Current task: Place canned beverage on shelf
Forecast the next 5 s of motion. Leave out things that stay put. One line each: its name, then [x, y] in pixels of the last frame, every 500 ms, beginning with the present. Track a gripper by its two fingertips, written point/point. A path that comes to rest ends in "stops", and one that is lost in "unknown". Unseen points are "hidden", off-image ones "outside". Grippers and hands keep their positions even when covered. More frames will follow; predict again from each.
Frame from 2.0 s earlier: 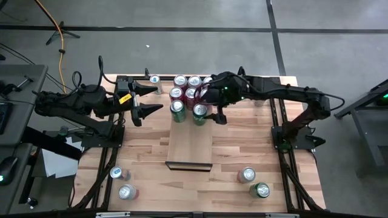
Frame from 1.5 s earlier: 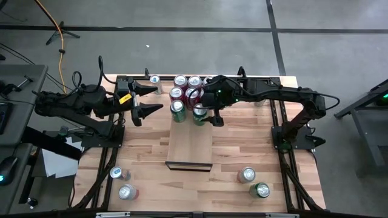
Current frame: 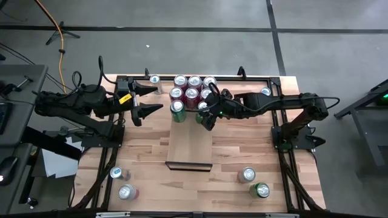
robot's right gripper: [201, 114]/[207, 105] [200, 115]/[206, 106] [200, 114]/[206, 105] [199, 117]/[207, 104] [200, 122]/[205, 106] [205, 123]/[207, 107] [214, 114]/[217, 98] [206, 109]/[210, 92] [202, 118]/[201, 101] [200, 121]/[196, 105] [199, 121]/[196, 106]

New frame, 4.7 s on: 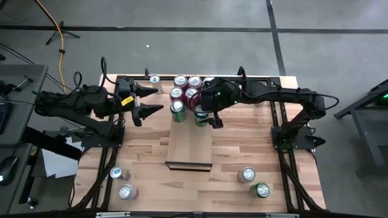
robot's left gripper: [159, 90]/[162, 103] [159, 91]/[162, 103] [159, 91]/[162, 104] [159, 91]/[162, 104] [159, 91]/[162, 104] [159, 91]/[162, 104] [159, 91]/[162, 104] [159, 91]/[162, 104] [159, 91]/[162, 104] [162, 92]/[165, 106] [165, 98]/[167, 113]
robot's right gripper: [199, 122]/[195, 106] [199, 119]/[197, 107] [197, 117]/[198, 107] [196, 114]/[202, 106] [196, 111]/[202, 103] [195, 112]/[201, 103] [195, 112]/[201, 103] [193, 114]/[201, 101] [200, 108]/[207, 92] [202, 113]/[207, 96] [215, 118]/[218, 108]

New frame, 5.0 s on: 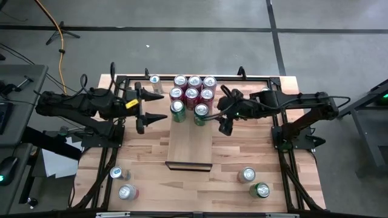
green soda can: [201, 115] [201, 115] [201, 115] [201, 115] [198, 116] [195, 115] [193, 115] stops
robot's left gripper: [165, 98]/[167, 113] [154, 105]/[154, 107] [154, 111]/[154, 111] [158, 113]/[158, 113] [163, 115]/[163, 115] [165, 114]/[165, 114] [166, 111]/[166, 111] [165, 110]/[165, 110] [165, 111]/[165, 111] [156, 95]/[156, 95] [158, 94]/[159, 97]
robot's right gripper: [215, 118]/[218, 108] [224, 125]/[225, 124] [219, 123]/[219, 123] [211, 116]/[211, 116] [206, 116]/[206, 116] [202, 115]/[202, 115] [201, 113]/[201, 113] [199, 121]/[199, 121] [196, 118]/[196, 118] [215, 102]/[215, 102] [218, 99]/[218, 96]

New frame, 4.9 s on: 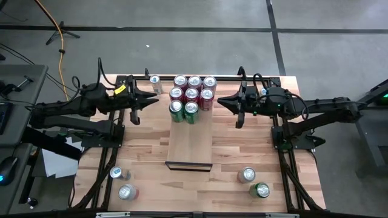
green soda can: [259, 190] [259, 190] [259, 190] [259, 190] [259, 190] [259, 190] hidden hidden hidden hidden [213, 145]
robot's left gripper: [158, 95]/[158, 96] [158, 92]/[158, 101] [158, 96]/[157, 106] [154, 104]/[154, 104] [154, 102]/[154, 102] [154, 105]/[154, 105] [154, 106]/[154, 106] [154, 106]/[154, 106] [154, 106]/[154, 106] [155, 105]/[155, 105] [178, 124]/[173, 134]
robot's right gripper: [218, 100]/[218, 99] [216, 103]/[219, 91] [216, 105]/[219, 91] [216, 105]/[219, 91] [233, 147]/[237, 134] [262, 188]/[275, 177] [259, 195]/[272, 186] [257, 196]/[270, 187] [267, 205]/[274, 194] [249, 167]/[252, 154] [221, 150]/[220, 136]

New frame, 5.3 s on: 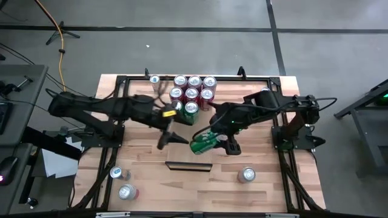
green soda can: [205, 143] [202, 140] [200, 138] [191, 133] [182, 122] [186, 117] [192, 116] [204, 120] [210, 122] [209, 115] [208, 113]
robot's left gripper: [193, 125]/[189, 139] [200, 132]/[197, 145] [200, 134]/[198, 144] [187, 125]/[186, 134] [177, 121]/[177, 128] [188, 113]/[189, 121] [193, 113]/[195, 121] [181, 109]/[181, 123] [155, 90]/[154, 105] [158, 94]/[158, 108] [158, 93]/[158, 107]
robot's right gripper: [215, 146]/[212, 132] [210, 140]/[207, 125] [207, 139]/[204, 124] [213, 140]/[212, 121] [217, 142]/[220, 125] [190, 118]/[195, 106] [187, 116]/[192, 104] [195, 116]/[199, 104] [204, 131]/[208, 121] [203, 114]/[209, 104] [203, 112]/[209, 103]

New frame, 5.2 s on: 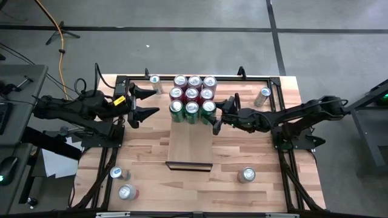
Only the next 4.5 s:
robot's left gripper: [157, 92]/[158, 106] [157, 92]/[158, 106] [157, 92]/[158, 106] [157, 92]/[158, 106] [157, 92]/[158, 106] [157, 92]/[158, 106] [150, 74]/[153, 77] [158, 88]/[158, 88] [164, 91]/[164, 91] [170, 91]/[170, 91]
robot's right gripper: [203, 112]/[209, 103] [201, 115]/[208, 103] [200, 115]/[208, 103] [200, 114]/[208, 102] [200, 113]/[208, 100] [206, 109]/[213, 95] [227, 82]/[229, 80] [225, 89]/[226, 89] [220, 88]/[220, 88] [216, 88]/[216, 88]

